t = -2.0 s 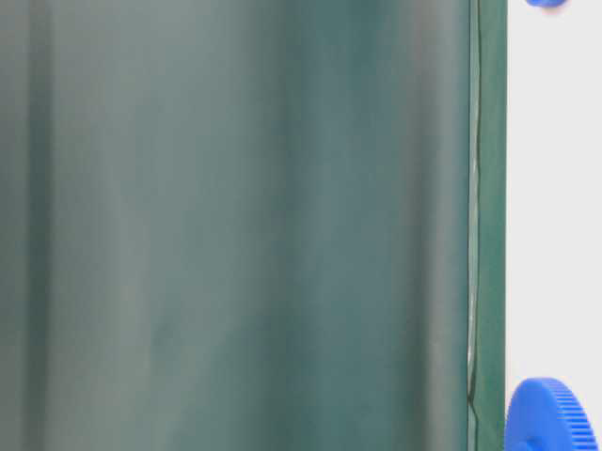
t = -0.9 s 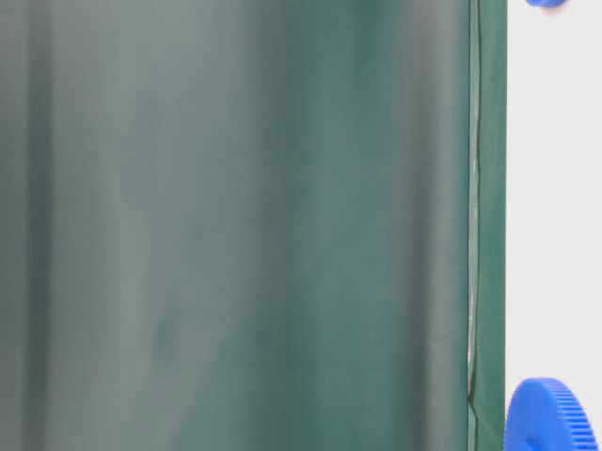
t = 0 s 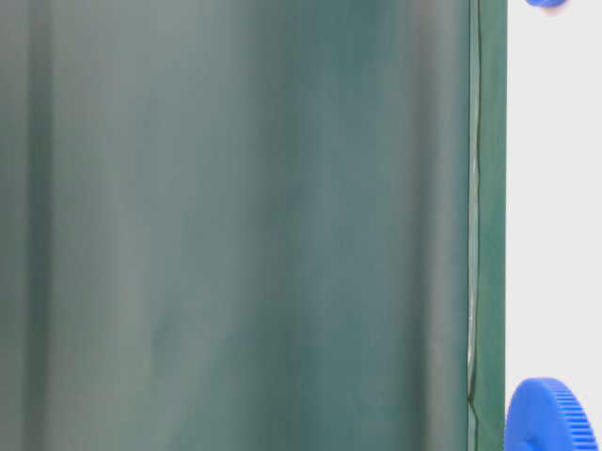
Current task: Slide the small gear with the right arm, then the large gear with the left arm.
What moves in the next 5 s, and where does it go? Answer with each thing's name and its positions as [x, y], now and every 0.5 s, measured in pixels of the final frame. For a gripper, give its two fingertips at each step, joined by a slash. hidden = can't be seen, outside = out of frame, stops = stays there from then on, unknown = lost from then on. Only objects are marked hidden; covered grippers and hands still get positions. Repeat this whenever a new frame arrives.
small blue gear: [546, 3] [546, 3] [546, 3] [546, 3] [546, 3] [546, 10] [547, 150] [553, 290] [559, 345] [559, 343] [560, 263]
large blue gear: [549, 423] [549, 423] [549, 423] [549, 423] [549, 423] [549, 423] [549, 423] [547, 431] [545, 439] stops
right gripper: outside outside outside outside outside outside outside [521, 297]/[526, 288] [526, 353]/[532, 344] [526, 352]/[532, 342] [528, 270]/[534, 260]

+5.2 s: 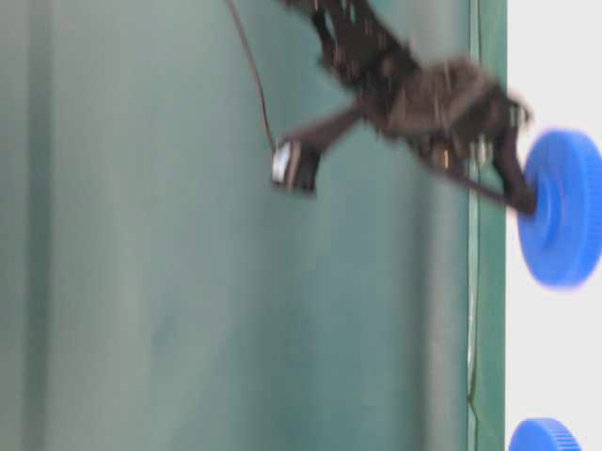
small blue gear: [562, 208] [557, 63] [554, 5] [549, 3] stops
large blue gear: [545, 439] [545, 439] [545, 439] [545, 439] [545, 439] [545, 439] [545, 439] [545, 439] [544, 435] [544, 430] [544, 372]

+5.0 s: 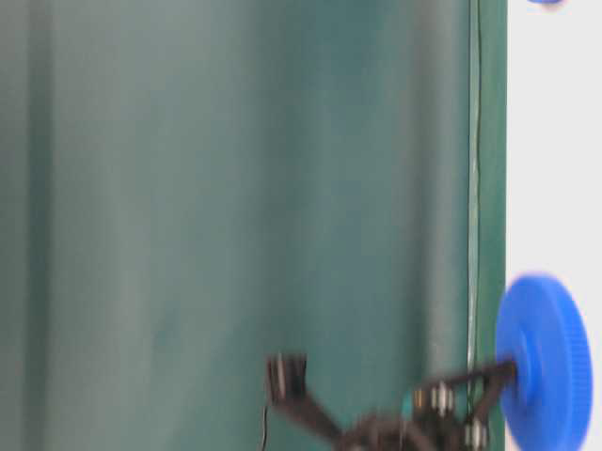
large blue gear: [544, 370] [547, 261] [551, 147] [554, 85] [554, 212] [549, 372] [548, 436] [548, 441] stops
left gripper: [515, 364]/[515, 373] [517, 253]/[519, 263] [520, 138]/[522, 147] [523, 75]/[525, 85] [523, 205]/[525, 214] outside outside outside outside outside outside

